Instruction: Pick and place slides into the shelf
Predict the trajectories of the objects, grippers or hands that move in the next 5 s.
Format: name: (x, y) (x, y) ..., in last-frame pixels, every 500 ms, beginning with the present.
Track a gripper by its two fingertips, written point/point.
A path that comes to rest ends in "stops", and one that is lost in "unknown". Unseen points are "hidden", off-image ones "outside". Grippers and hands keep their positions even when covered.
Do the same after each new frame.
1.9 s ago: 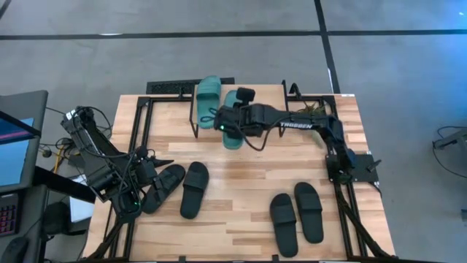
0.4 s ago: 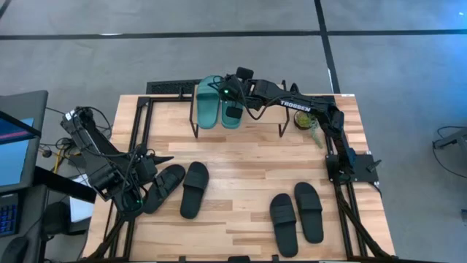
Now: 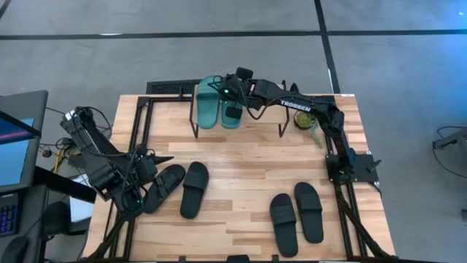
robot's right gripper: (232, 90)/(232, 90) (233, 89)/(233, 89) (233, 90)/(233, 89) (233, 90)/(233, 88) (231, 92)/(231, 90) (231, 95)/(231, 93) (228, 99)/(229, 93) (227, 102)/(229, 92) (228, 101)/(229, 91) (229, 109)/(230, 99) (245, 118)/(247, 108)

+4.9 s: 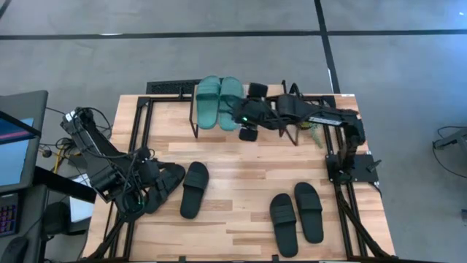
robot's left gripper: (176, 163)/(179, 172) (176, 164)/(179, 174) (172, 182)/(172, 192) (159, 178)/(157, 187) (161, 182)/(159, 190) (163, 182)/(161, 188) (165, 180)/(164, 185) stops
robot's right gripper: (241, 113)/(243, 104) (256, 138)/(257, 128) (273, 153)/(273, 142) (273, 163)/(274, 154) stops

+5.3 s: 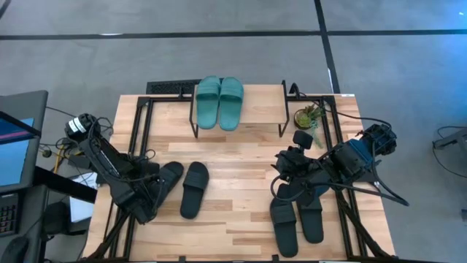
black slide sandal: (163, 186) (162, 183) (166, 185) (169, 185) (171, 184) (172, 184) (172, 183) (173, 183) stops
robot's left gripper: (162, 179)/(162, 183) (160, 176)/(160, 176) (161, 175)/(161, 175) (165, 179)/(165, 179) (169, 177)/(169, 178) (169, 175)/(169, 180) (170, 174)/(170, 179) (171, 172)/(171, 177) (172, 173)/(172, 177) (172, 172)/(172, 172) (171, 167)/(171, 167)

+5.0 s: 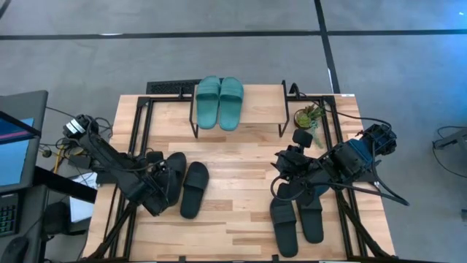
black slide sandal: (173, 179) (186, 170) (206, 161) (213, 162) (215, 164) (218, 165) (213, 163) (207, 160) (209, 161) (209, 157) (208, 153)
black slide sandal: (194, 190) (194, 190) (194, 190) (194, 190) (194, 190) (194, 190) (192, 191) (186, 194) stops
robot's left gripper: (171, 167)/(171, 167) (186, 160)/(186, 160) (205, 146)/(205, 146) (213, 152)/(213, 152) (221, 152)/(221, 152) (215, 157)/(215, 157) (205, 157)/(205, 157) (200, 152)/(200, 152) (208, 154)/(208, 154) (209, 147)/(209, 147) (207, 142)/(207, 143)

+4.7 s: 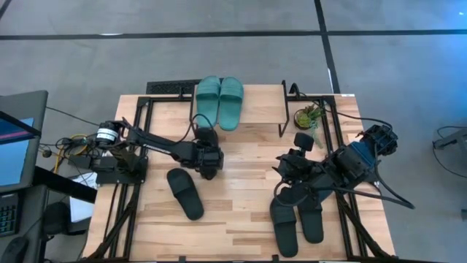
robot's left gripper: (207, 144)/(207, 144) (208, 142)/(208, 144) (208, 144)/(208, 146) (209, 144)/(208, 147) (209, 144)/(209, 148) (208, 144)/(209, 149) (209, 154)/(208, 159) (204, 173)/(203, 178) (203, 174)/(201, 179) (205, 173)/(205, 179) (208, 172)/(208, 177)

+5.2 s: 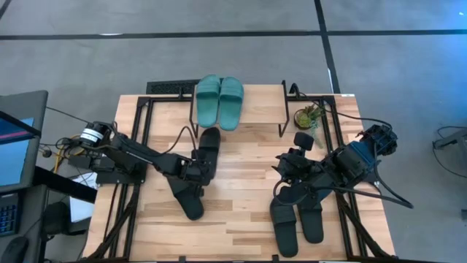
black slide sandal: (208, 153) (208, 146) (209, 138) (209, 136) (209, 136) (209, 134) (209, 130) stops
robot's left gripper: (209, 170)/(209, 175) (210, 163)/(211, 169) (211, 153)/(212, 158) (212, 154)/(213, 159) (212, 154)/(213, 157) (215, 150)/(215, 153) (212, 145)/(213, 149) (211, 143)/(212, 147) (214, 146)/(215, 150) stops

